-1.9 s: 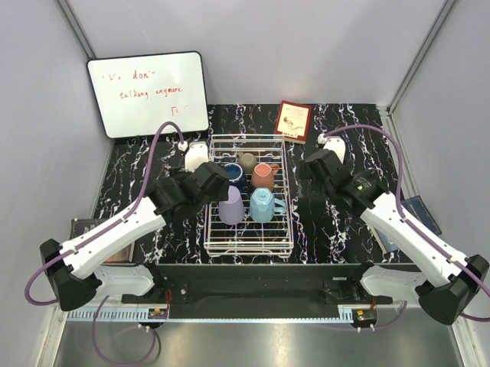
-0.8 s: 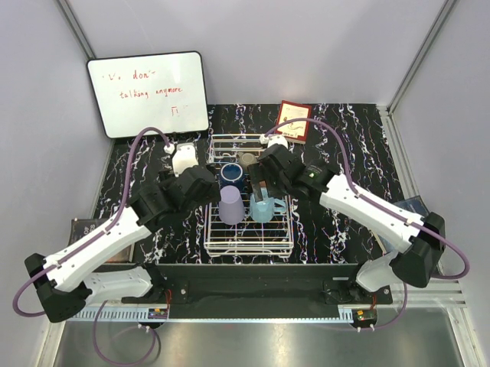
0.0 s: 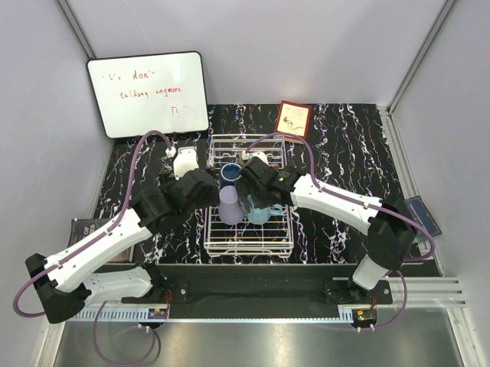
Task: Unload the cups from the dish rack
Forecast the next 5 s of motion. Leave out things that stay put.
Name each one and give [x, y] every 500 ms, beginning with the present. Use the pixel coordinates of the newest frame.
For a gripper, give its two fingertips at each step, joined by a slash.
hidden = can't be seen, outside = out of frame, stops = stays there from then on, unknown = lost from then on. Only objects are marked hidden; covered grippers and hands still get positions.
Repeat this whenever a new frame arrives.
light blue mug: [260, 206] [265, 209] [266, 181] [280, 169] [271, 168] [266, 168] [266, 168] [258, 173] [204, 165] [171, 158] [170, 159]
robot's left gripper: [183, 193]/[213, 190] [184, 194]/[214, 191] [187, 192]/[217, 189] [196, 182]/[221, 175] [227, 178]/[245, 176] [247, 176]/[259, 176] [270, 180]/[271, 180] [270, 176]/[272, 176] [231, 179]/[233, 179] [167, 147]/[170, 146] [181, 153]/[183, 152]
robot's right gripper: [248, 207]/[272, 198] [253, 208]/[273, 201] [255, 178]/[279, 172] [287, 157]/[305, 163] [273, 161]/[277, 171] [271, 157]/[272, 167] [268, 162]/[269, 173] [269, 159]/[272, 170] [275, 157]/[289, 164] [313, 162]/[341, 171] [325, 177]/[354, 183]

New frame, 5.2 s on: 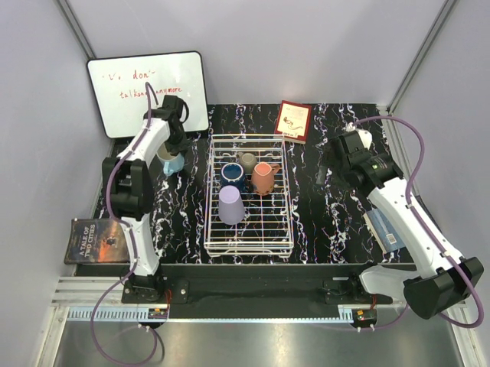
orange floral mug: [263, 178] [263, 178] [263, 178] [263, 178] [263, 178] [263, 178] [262, 176] [266, 174] [273, 171] [269, 169] [267, 168]
robot's left gripper: [181, 155]/[183, 155] [180, 158]/[187, 155] [166, 141]/[184, 133] [168, 166]/[192, 158] [160, 182]/[185, 174] [162, 184]/[187, 176] [164, 186]/[188, 179] [170, 181]/[194, 174] [211, 172]/[227, 166] [242, 164]/[249, 162] [267, 172]/[270, 172]
robot's right gripper: [325, 180]/[354, 186] [323, 182]/[353, 187] [324, 180]/[354, 185] [275, 164]/[303, 161] [252, 169]/[277, 164] [252, 177]/[276, 171] [254, 177]/[273, 173] [255, 153]/[276, 151] [273, 162]/[281, 170] [270, 161]/[272, 167] [266, 160]/[268, 167]

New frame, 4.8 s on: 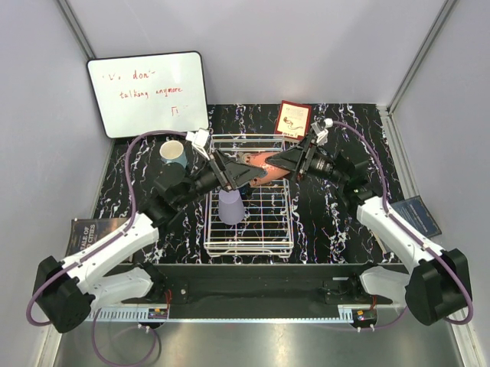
orange floral mug: [267, 168] [267, 167] [239, 167] hidden [140, 165] [136, 160] [143, 166] stops
robot's left gripper: [258, 170]/[263, 169] [274, 170]/[275, 170] [252, 168]/[254, 168] [174, 149]/[177, 148] [147, 167]/[150, 166] [146, 157]/[149, 156] [157, 165]/[159, 164] [151, 164]/[161, 157] [131, 136]/[150, 121] [146, 182]/[169, 170] [147, 198]/[170, 187]
robot's right gripper: [267, 160]/[269, 167] [268, 159]/[268, 168] [269, 158]/[276, 165] [290, 151]/[313, 158] [302, 177]/[328, 183] [306, 184]/[332, 189] [306, 186]/[332, 191] [305, 186]/[332, 191] [292, 181]/[319, 184] [237, 169]/[262, 164] [218, 177]/[242, 167]

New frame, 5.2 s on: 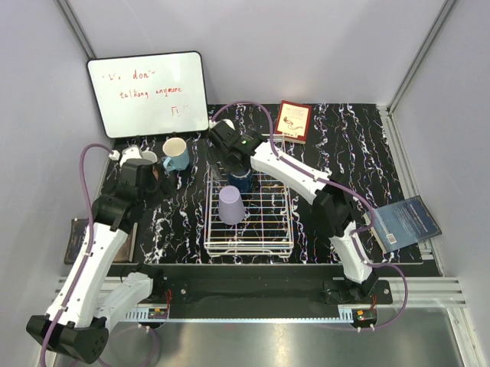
dark blue mug: [241, 178] [245, 178] [248, 178] [248, 178] [246, 178] [246, 178] [246, 176] [263, 146] [257, 172] stops
robot's left gripper: [149, 197]/[172, 187] [152, 198]/[175, 187] [154, 197]/[177, 187] [157, 199]/[180, 189] [159, 200]/[181, 191] [160, 202]/[183, 193] [162, 201]/[185, 192] [174, 192]/[194, 182] [214, 167]/[223, 158] [240, 165]/[243, 161] [259, 173]/[262, 172]
robot's right gripper: [222, 175]/[246, 165] [228, 174]/[251, 164] [233, 172]/[257, 162] [237, 172]/[262, 163] [237, 173]/[261, 165] [234, 181]/[257, 173] [236, 181]/[257, 174] [258, 143]/[280, 143] [257, 171]/[267, 178] [259, 162]/[262, 170] [259, 165]/[261, 171]

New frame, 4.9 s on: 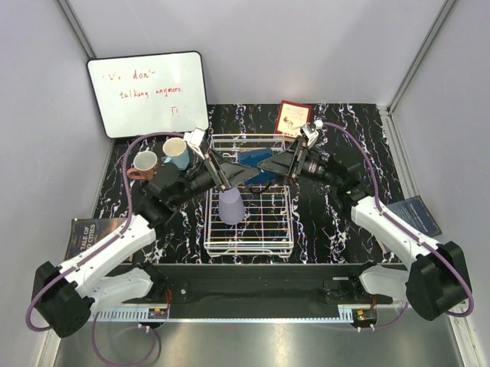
dark blue mug: [257, 167] [260, 172] [264, 172] [263, 173] [255, 176] [224, 163] [183, 167] [163, 183] [165, 191] stops
robot's left gripper: [256, 172]/[258, 170] [266, 174]/[266, 174] [268, 174]/[269, 173] [268, 175]/[269, 175] [263, 177]/[264, 177] [244, 178]/[246, 177] [179, 150]/[181, 150] [173, 183]/[175, 182] [178, 191]/[180, 191] [178, 190]/[180, 190] [168, 185]/[183, 180]
robot's right gripper: [259, 164]/[261, 171] [263, 169]/[264, 177] [265, 168]/[267, 175] [265, 169]/[272, 175] [263, 171]/[273, 175] [282, 151]/[299, 154] [293, 160]/[315, 165] [296, 169]/[319, 174] [296, 178]/[320, 182] stops

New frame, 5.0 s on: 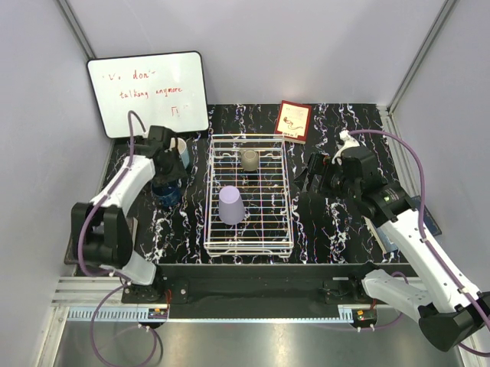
lavender plastic cup: [231, 205] [231, 205] [231, 205] [232, 204] [233, 194] [240, 155] [263, 160] [281, 170] [283, 174] [293, 172] [312, 176]
robot's left gripper: [168, 184]/[182, 178] [203, 175]/[231, 173] [212, 195]/[240, 195] [224, 201]/[241, 202] [221, 192]/[241, 193] [216, 157]/[235, 155] [248, 163]/[255, 159] [269, 169]/[270, 167] [275, 176]/[276, 174] [280, 174]/[283, 172] [237, 160]/[253, 150]
robot's right gripper: [295, 181]/[319, 185] [294, 183]/[318, 187] [296, 188]/[320, 192] [298, 192]/[322, 196] [298, 193]/[322, 197] [298, 192]/[321, 197] [302, 182]/[321, 187] [295, 178]/[310, 180] [291, 168]/[294, 169] [295, 170]/[295, 170] [316, 168]/[316, 168]

